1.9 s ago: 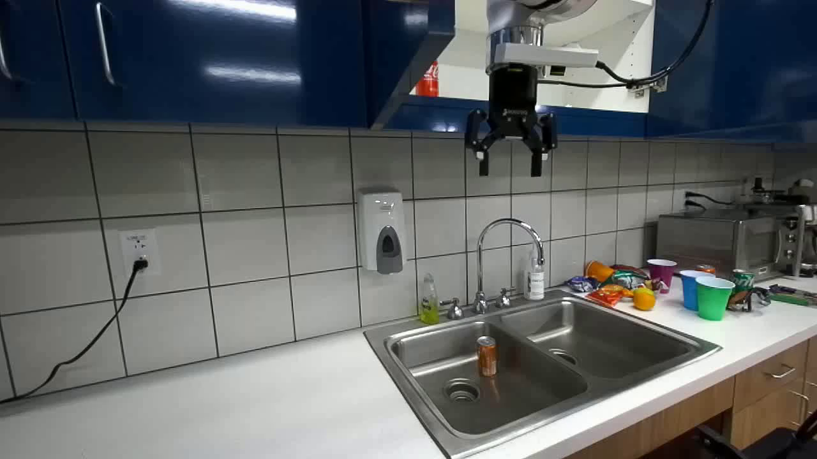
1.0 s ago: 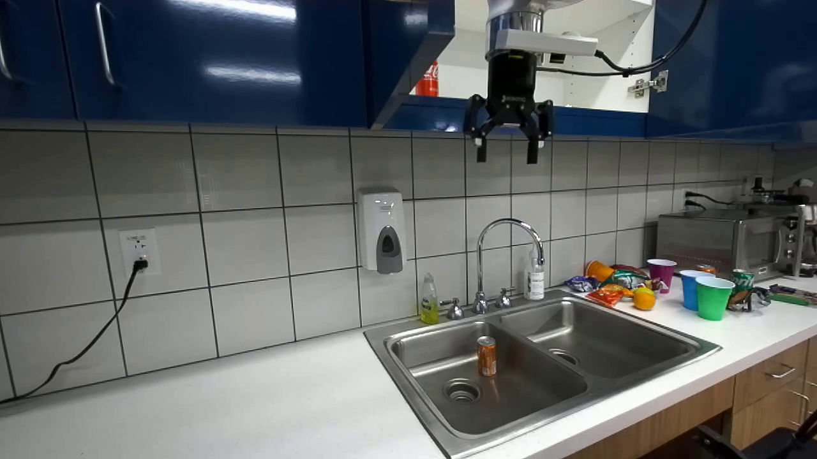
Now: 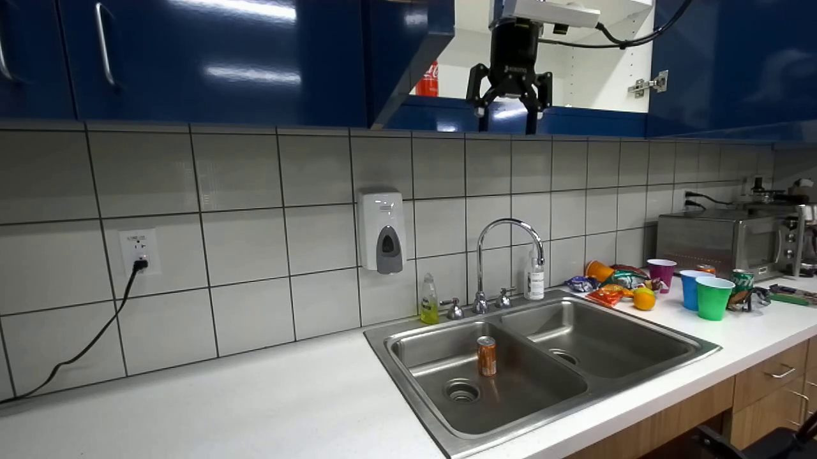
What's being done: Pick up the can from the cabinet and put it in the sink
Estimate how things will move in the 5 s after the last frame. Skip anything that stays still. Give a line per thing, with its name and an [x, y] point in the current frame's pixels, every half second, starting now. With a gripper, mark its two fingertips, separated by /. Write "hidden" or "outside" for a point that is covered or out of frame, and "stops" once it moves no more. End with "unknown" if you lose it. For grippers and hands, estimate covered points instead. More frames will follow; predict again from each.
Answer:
gripper: [528, 135]/[486, 133] [522, 126]/[482, 123] [521, 125]/[481, 123] [518, 124]/[478, 121] [515, 114]/[476, 111] [512, 97]/[473, 94] [500, 87]/[462, 85] [485, 79]/[450, 78] [470, 82]/[436, 80] [461, 84]/[427, 83] [452, 83]/[420, 81]

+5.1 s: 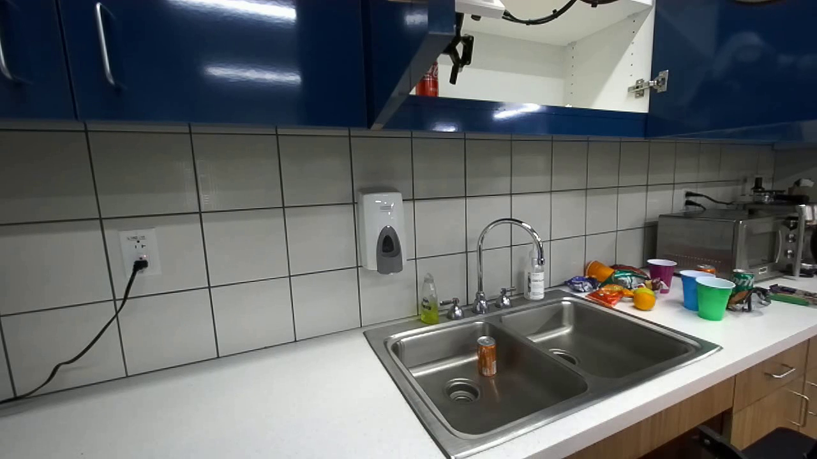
gripper: [452, 83]/[419, 81] [449, 82]/[417, 81] [445, 83]/[413, 81] [444, 83]/[412, 82] [442, 83]/[411, 82] [442, 84]/[410, 82] [441, 84]/[410, 83] [437, 87]/[413, 86] stops

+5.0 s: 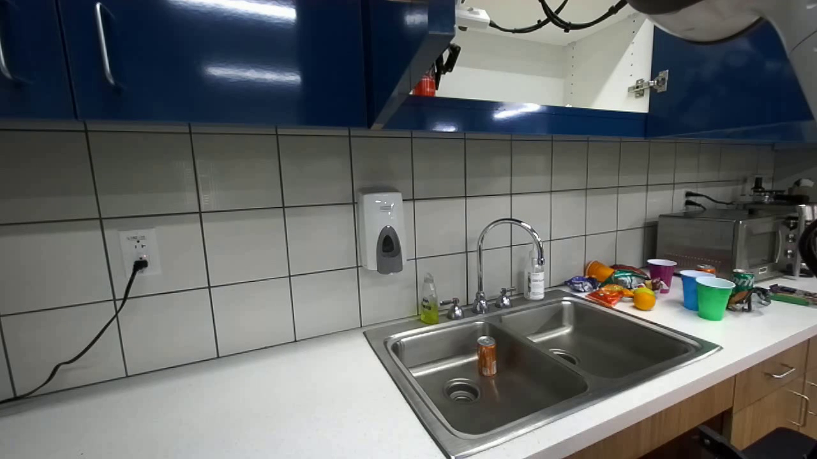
red Coca-Cola can: [423, 79] [423, 76] [424, 71] [430, 69] [439, 68] [452, 68] [472, 76] [490, 95] [504, 119] [517, 143] [517, 166]
gripper: [435, 88]/[414, 87] [434, 81]/[413, 80] [435, 75]/[414, 74] [441, 73]/[419, 72] [451, 71]/[428, 70] [464, 71]/[440, 70] [483, 81]/[458, 80] [511, 97]/[485, 97] [526, 121]/[500, 121] [529, 150]/[504, 151] [529, 171]/[504, 173]

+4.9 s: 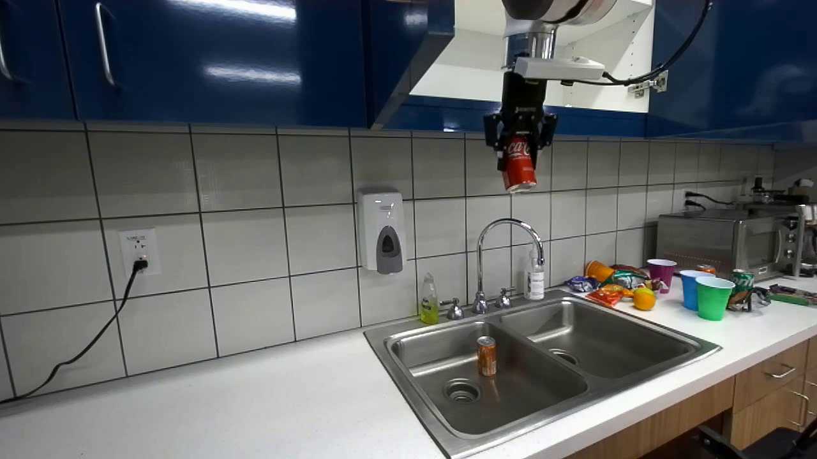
red Coca-Cola can: [517, 163] [518, 184] [520, 201] [523, 223] [521, 247] [518, 271] [514, 279] [514, 280] [510, 284] [506, 289] [497, 298]
gripper: [529, 169]/[504, 170] [529, 187]/[504, 189] [531, 204]/[506, 206] [534, 225]/[509, 228] [534, 252]/[509, 256] [527, 274]/[504, 278] [525, 281]/[501, 286] [525, 281]/[501, 285] [525, 283]/[502, 288] [519, 290]/[496, 294] [506, 299]/[484, 303]

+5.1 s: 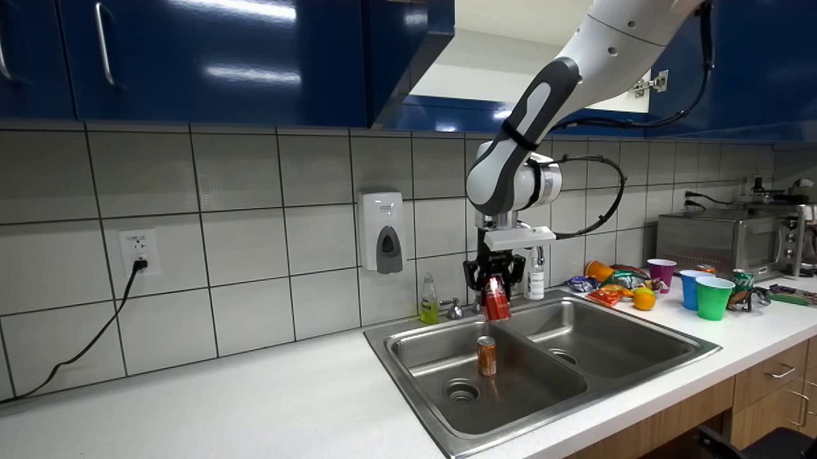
red Coca-Cola can: [495, 300] [489, 316] [484, 335] [480, 353] [477, 368] [470, 380] [464, 386] [459, 390] [455, 394] [453, 400] [454, 403]
gripper: [505, 300]/[483, 305] [498, 316]/[477, 321] [494, 335]/[473, 341] [489, 351]/[469, 356] [488, 365]/[468, 371] [481, 377]/[461, 384] [473, 383]/[454, 390] [468, 385]/[448, 392] [464, 388]/[445, 395] [463, 393]/[443, 400] [463, 395]/[442, 403]

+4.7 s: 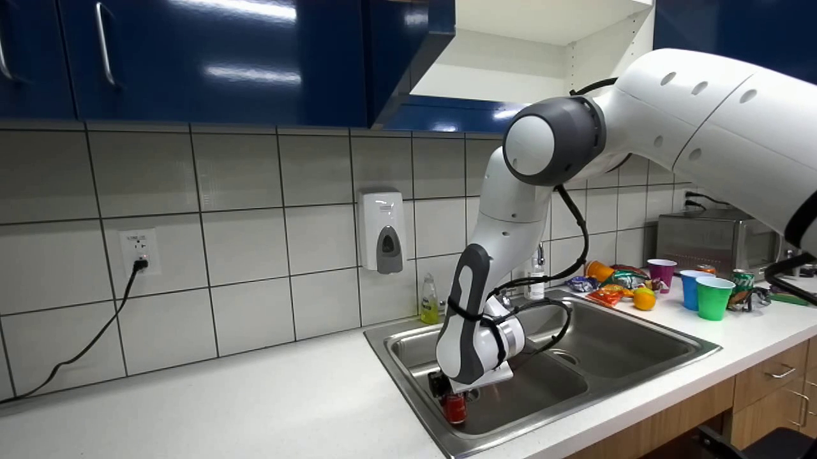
gripper: [463, 396]/[443, 403] [466, 391]/[437, 402] [464, 387]/[435, 398] [460, 381]/[431, 393] [457, 373]/[428, 385] [462, 366]/[432, 378] [470, 361]/[439, 372] [477, 362]/[445, 373] [484, 364]/[450, 375] [495, 366]/[459, 377] [510, 362]/[472, 373]

